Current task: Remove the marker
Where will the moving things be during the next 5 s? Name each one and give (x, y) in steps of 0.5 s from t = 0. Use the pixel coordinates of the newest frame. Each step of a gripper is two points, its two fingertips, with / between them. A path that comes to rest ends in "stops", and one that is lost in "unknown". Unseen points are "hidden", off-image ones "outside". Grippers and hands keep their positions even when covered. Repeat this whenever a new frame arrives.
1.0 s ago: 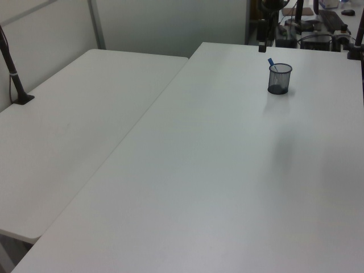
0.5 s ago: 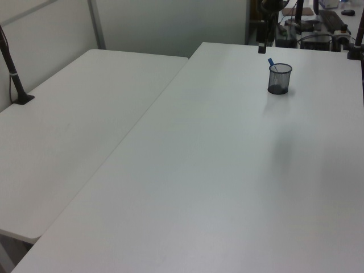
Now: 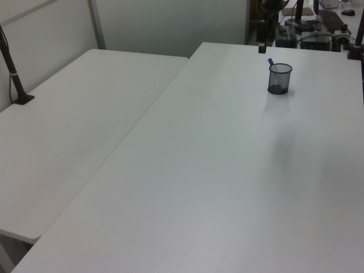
white marker with blue cap: (276, 74) (276, 74) (276, 74) (276, 74) (276, 74) (277, 73) (277, 71) (279, 58) (284, 52) (280, 85) (278, 106)
gripper: (270, 41)/(263, 53) (278, 35)/(269, 45) (281, 39)/(273, 49) (276, 52)/(271, 58) (274, 58)/(271, 62) (272, 61)/(270, 65) (272, 61)/(270, 63) (273, 41)/(272, 43) (276, 36)/(274, 38) (269, 74)/(268, 76) (267, 95)/(266, 98)

